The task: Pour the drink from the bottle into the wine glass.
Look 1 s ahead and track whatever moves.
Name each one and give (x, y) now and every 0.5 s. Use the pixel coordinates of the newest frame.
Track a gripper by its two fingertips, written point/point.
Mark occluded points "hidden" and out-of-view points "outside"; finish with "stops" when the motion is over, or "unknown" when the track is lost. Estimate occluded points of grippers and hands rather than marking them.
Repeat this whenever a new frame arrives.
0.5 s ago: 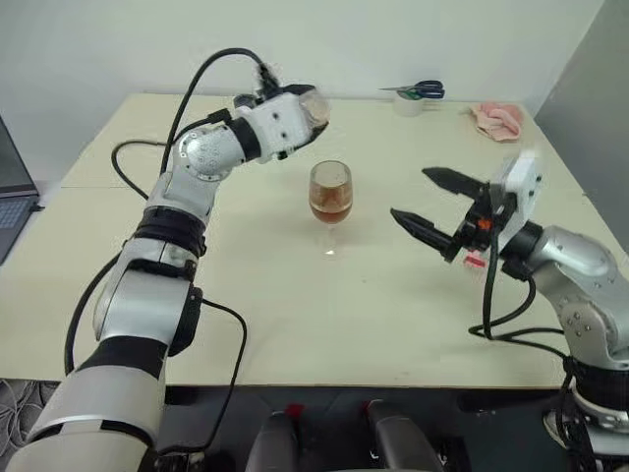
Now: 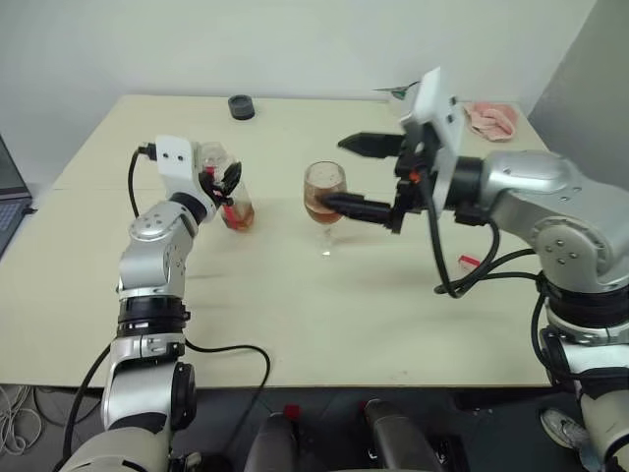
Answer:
clear plastic drink bottle: (226, 189) (211, 202) (211, 202)
left gripper: (200, 162)/(240, 163) (183, 189)/(228, 192) (156, 185)/(203, 195)
right gripper: (337, 145)/(316, 199) (321, 167)/(304, 218) (372, 181)/(356, 227)

